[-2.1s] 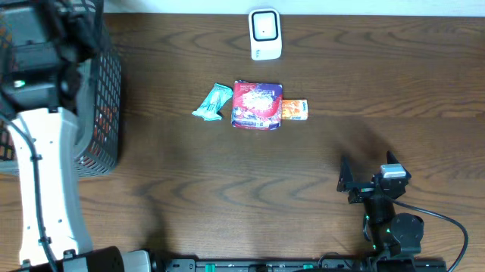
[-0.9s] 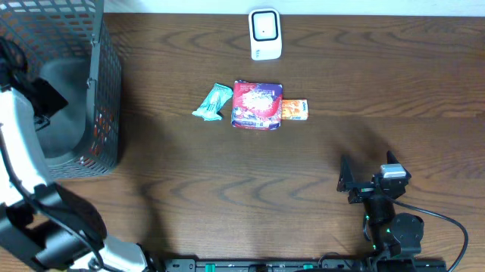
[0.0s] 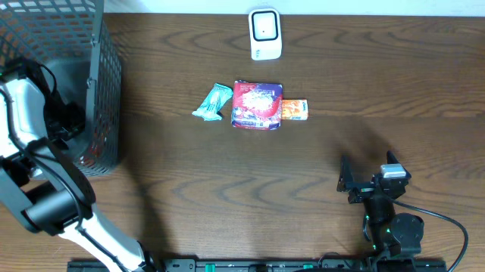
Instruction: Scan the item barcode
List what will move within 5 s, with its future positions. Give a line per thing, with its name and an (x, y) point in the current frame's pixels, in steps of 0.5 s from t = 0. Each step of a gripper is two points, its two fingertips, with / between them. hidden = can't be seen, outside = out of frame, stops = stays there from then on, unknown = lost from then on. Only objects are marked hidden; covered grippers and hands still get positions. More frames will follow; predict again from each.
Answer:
red-brown snack bar: (97, 136) (94, 135) hidden (81, 128) (86, 134) (86, 134) (86, 134) (86, 134) (86, 134) (86, 134) (80, 125)
robot's left gripper: (71, 147)/(93, 134) (80, 154)/(101, 141) (90, 146)/(92, 145) (76, 123)/(77, 123) (35, 55)/(37, 54) (13, 91)/(43, 71) (45, 128)/(71, 110) (67, 143)/(91, 128) (72, 148)/(95, 133) (86, 142)/(90, 140) (80, 128)/(81, 127)

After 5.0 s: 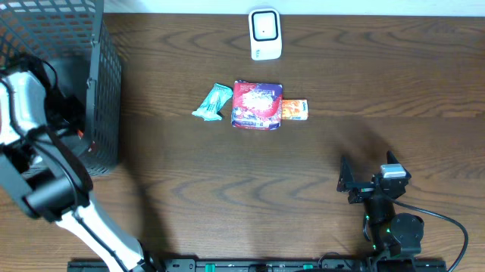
red-brown snack bar: (80, 125) (33, 70) (107, 44) (175, 50) (184, 73) (191, 90) (189, 99) stops
robot's left gripper: (80, 128)/(81, 127) (36, 75)/(38, 74) (124, 46)/(125, 46) (179, 59)/(181, 59) (184, 83)/(185, 83) (190, 96)/(192, 95) (183, 97)/(192, 97) (175, 82)/(192, 82) (151, 78)/(169, 77) (144, 85)/(145, 84) (124, 84)/(126, 84)

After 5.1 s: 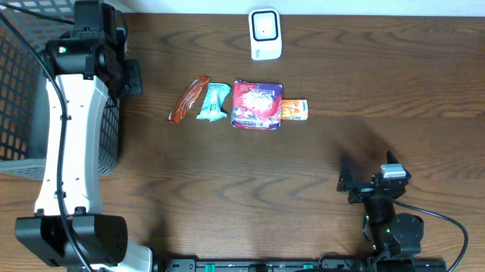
robot's left gripper: (122, 87)/(124, 87) (102, 93)/(103, 92) (100, 83)/(102, 83) (105, 69)/(107, 68) (105, 60)/(138, 53) (135, 58)/(170, 51) stops
robot's right gripper: (344, 156)/(385, 152) (344, 156)/(385, 152) (344, 156)/(385, 152) (344, 156)/(385, 152) (344, 156)/(385, 152) (344, 156)/(385, 152) (344, 156)/(385, 152) (349, 153)/(391, 151) (354, 147)/(401, 142) (352, 149)/(405, 132) (324, 98)/(362, 74)

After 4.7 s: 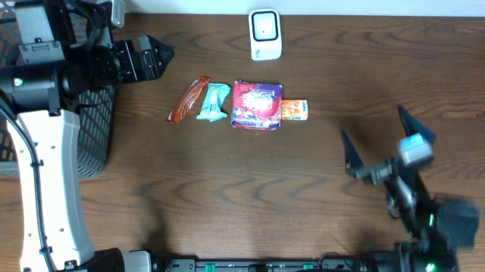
small orange packet: (294, 110) (294, 110) (294, 110) (294, 110) (294, 110) (294, 110) (293, 114) (295, 129) (295, 129) (294, 130) (292, 134)
robot's right gripper: (342, 128)/(392, 106) (305, 97)/(333, 72) (289, 104)/(306, 86) (299, 91)/(329, 92) (308, 78)/(328, 80) (297, 89)/(306, 89) (295, 105)/(301, 106) (299, 105)/(309, 106) (301, 112)/(316, 110) (296, 120)/(314, 111) (297, 130)/(305, 128)

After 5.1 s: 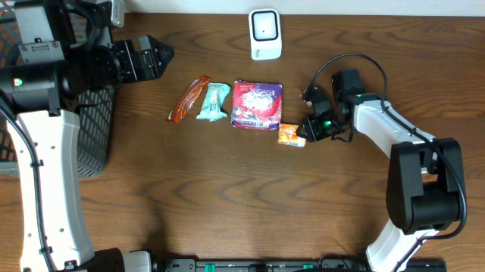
small orange packet: (292, 135) (292, 135) (291, 138) (289, 142) (289, 142) (289, 142) (290, 139) (297, 118) (288, 95) (281, 82) (280, 81)
robot's right gripper: (298, 134)/(306, 131) (303, 107)/(310, 105) (289, 122)/(300, 119) (291, 144)/(302, 142) (294, 132)/(308, 129) (289, 139)/(302, 136) (289, 141)/(289, 141) (298, 117)/(298, 117) (298, 86)/(298, 86) (283, 82)/(283, 82) (283, 81)/(283, 81)

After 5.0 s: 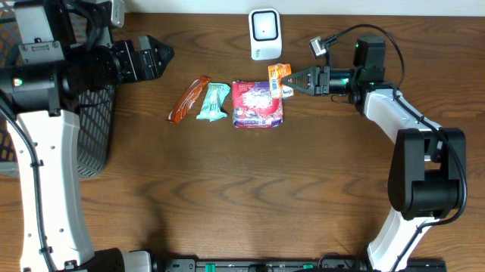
small orange packet: (280, 81) (278, 81) (267, 86) (302, 80) (292, 34) hidden hidden (340, 30) (416, 77) (444, 91) (449, 91)
robot's right gripper: (283, 81)/(283, 81) (283, 81)/(283, 81) (262, 99)/(262, 99) (307, 78)/(307, 78) (294, 37)/(294, 37) (275, 3)/(275, 3) (273, 25)/(273, 25) (310, 28)/(310, 28) (432, 74)/(432, 74) (452, 86)/(472, 93) (463, 77)/(473, 81)

